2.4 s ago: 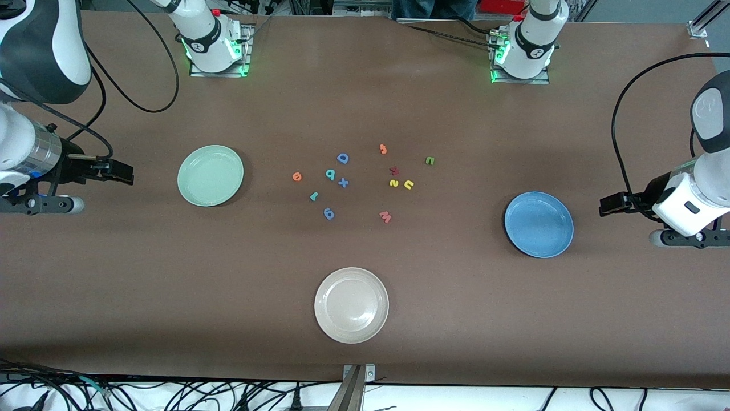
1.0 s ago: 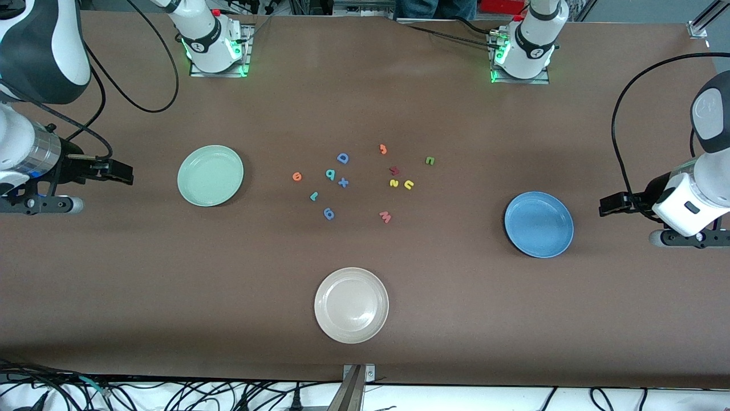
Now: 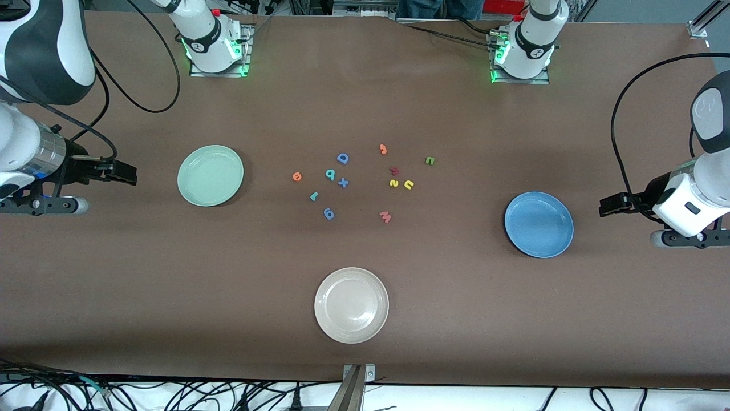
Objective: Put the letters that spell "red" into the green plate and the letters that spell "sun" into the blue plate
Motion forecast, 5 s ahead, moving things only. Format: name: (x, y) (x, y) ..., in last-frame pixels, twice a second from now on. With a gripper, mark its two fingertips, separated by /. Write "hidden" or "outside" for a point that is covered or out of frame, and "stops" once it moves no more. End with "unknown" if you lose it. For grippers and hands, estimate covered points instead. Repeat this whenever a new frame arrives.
robot's left gripper: (602, 212)/(643, 212) (602, 212)/(643, 212) (602, 212)/(643, 212) (600, 213)/(641, 213) (543, 211)/(581, 215) (439, 184)/(472, 192) (404, 181)/(434, 191) (398, 170)/(427, 180) (402, 151)/(430, 161) (408, 151)/(436, 160) (412, 155)/(438, 165)
robot's right gripper: (91, 181)/(134, 182) (149, 174)/(190, 183) (229, 165)/(263, 179) (260, 172)/(288, 184) (275, 170)/(300, 181) (280, 172)/(304, 183) (287, 173)/(308, 184) (290, 174)/(308, 183) (293, 174)/(310, 184) stops

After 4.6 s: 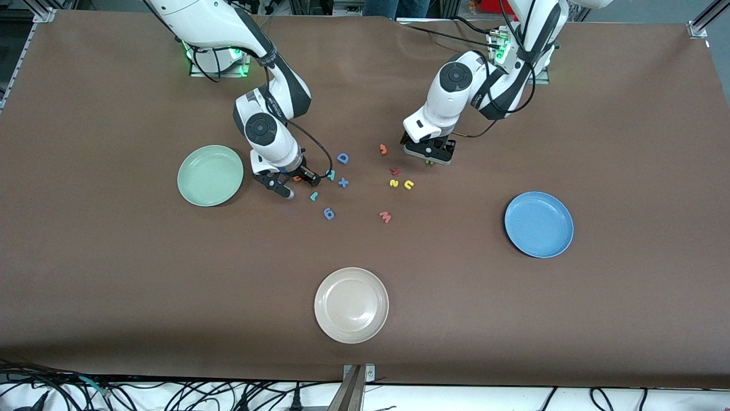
robot's left gripper: (409, 152)/(436, 160) (412, 156)/(439, 166) (414, 157)/(440, 166) (420, 160)/(434, 165) (424, 161)/(431, 164) (455, 178)/(463, 180) (527, 195)/(536, 197) (536, 210)/(545, 213) (527, 214)/(553, 221) (486, 215)/(515, 210) (438, 218)/(462, 199)
robot's right gripper: (297, 173)/(314, 183) (297, 173)/(314, 182) (294, 172)/(312, 179) (283, 172)/(300, 178) (284, 173)/(301, 180) (284, 174)/(301, 181) (288, 176)/(301, 181) (291, 177)/(299, 180) (277, 175)/(285, 179) (214, 177)/(223, 179) (196, 168)/(205, 170)

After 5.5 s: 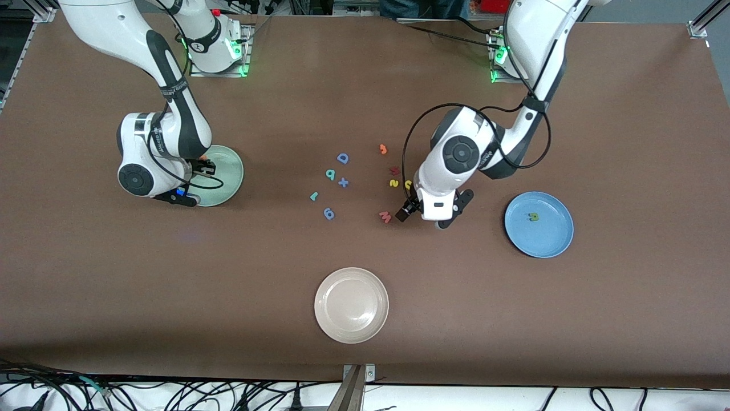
robot's left gripper: (401, 214)/(421, 193) (401, 205)/(419, 184) (401, 194)/(418, 173) (404, 194)/(420, 173) (403, 193)/(419, 173) (401, 188)/(413, 174) (402, 185)/(408, 180) (411, 187)/(417, 182) (460, 196)/(467, 191) (511, 193)/(519, 189) (534, 200)/(544, 198)
robot's right gripper: (199, 161)/(208, 163) (195, 161)/(212, 165) (192, 162)/(219, 170) (226, 169)/(251, 182) (271, 179)/(292, 196) (300, 185)/(319, 203) (305, 187)/(322, 204) (306, 189)/(321, 203) (307, 190)/(320, 202) stops

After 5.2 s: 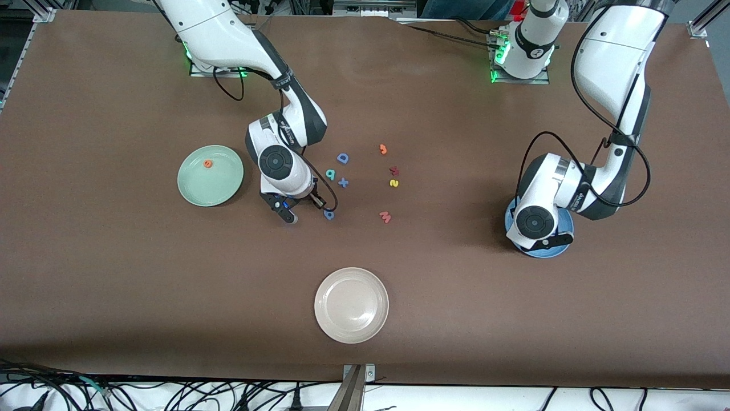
robot's left gripper: (531, 205)/(546, 202) (498, 209)/(530, 204) (428, 201)/(459, 201) (394, 187)/(423, 190) (383, 178)/(412, 177) (383, 180)/(412, 179) (383, 181)/(411, 183) (381, 180)/(406, 181) (388, 181)/(396, 181) (400, 194)/(409, 194) (449, 209)/(458, 207)
robot's right gripper: (312, 195)/(316, 199) (309, 196)/(313, 199) (274, 190)/(278, 193) (219, 179)/(225, 182) (212, 168)/(217, 170) (220, 167)/(225, 169) (215, 165)/(230, 171) (227, 165)/(245, 173) (266, 161)/(287, 178) (295, 162)/(313, 183) (318, 167)/(333, 189)

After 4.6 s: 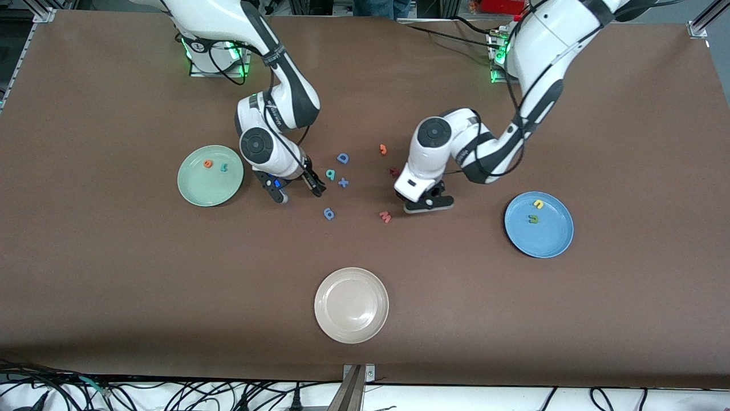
teal letter d: (330, 175) (330, 175) hidden hidden hidden hidden hidden (289, 169) (248, 173) (204, 178) hidden
robot's left gripper: (411, 201)/(419, 200) (470, 213)/(479, 211) (519, 213)/(528, 213) (526, 214)/(553, 214) (555, 212)/(588, 212) (586, 197)/(623, 204) (603, 176)/(642, 178) stops
robot's right gripper: (305, 163)/(321, 185) (321, 166)/(336, 188) (325, 165)/(338, 184) (325, 165)/(337, 183) (326, 167)/(336, 181) (328, 169)/(334, 179) (328, 170)/(334, 179) (294, 168)/(302, 177) (228, 169)/(239, 176) (198, 180)/(209, 184) (201, 180)/(212, 184)

